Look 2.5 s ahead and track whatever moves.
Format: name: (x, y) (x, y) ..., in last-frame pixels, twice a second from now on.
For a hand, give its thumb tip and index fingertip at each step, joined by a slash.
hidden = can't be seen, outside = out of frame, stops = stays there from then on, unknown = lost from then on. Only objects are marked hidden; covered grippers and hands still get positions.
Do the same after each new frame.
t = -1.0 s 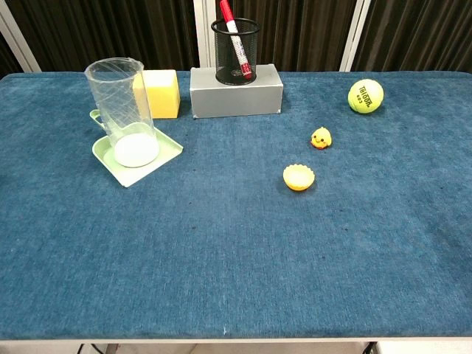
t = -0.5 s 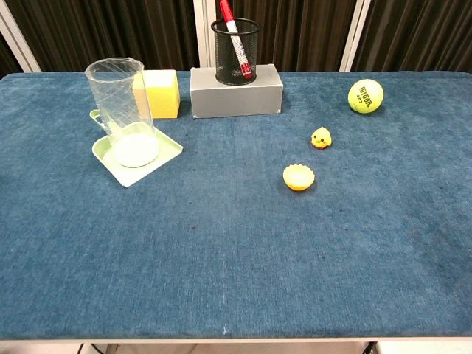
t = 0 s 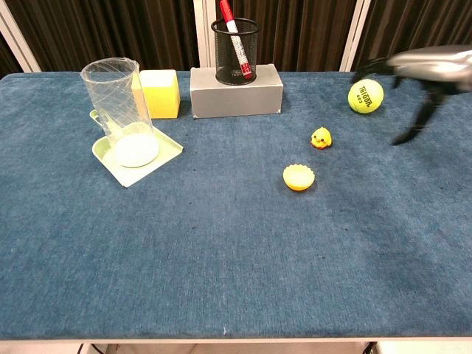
yellow toy chick: (321, 138) (321, 138) (321, 139) (316, 130) (302, 156) (297, 170)
robot hand: (394, 143)/(353, 81) (336, 148)/(319, 123) (327, 145)/(317, 131) (322, 137)/(312, 122) (311, 163)/(295, 146) (308, 171)/(288, 159)

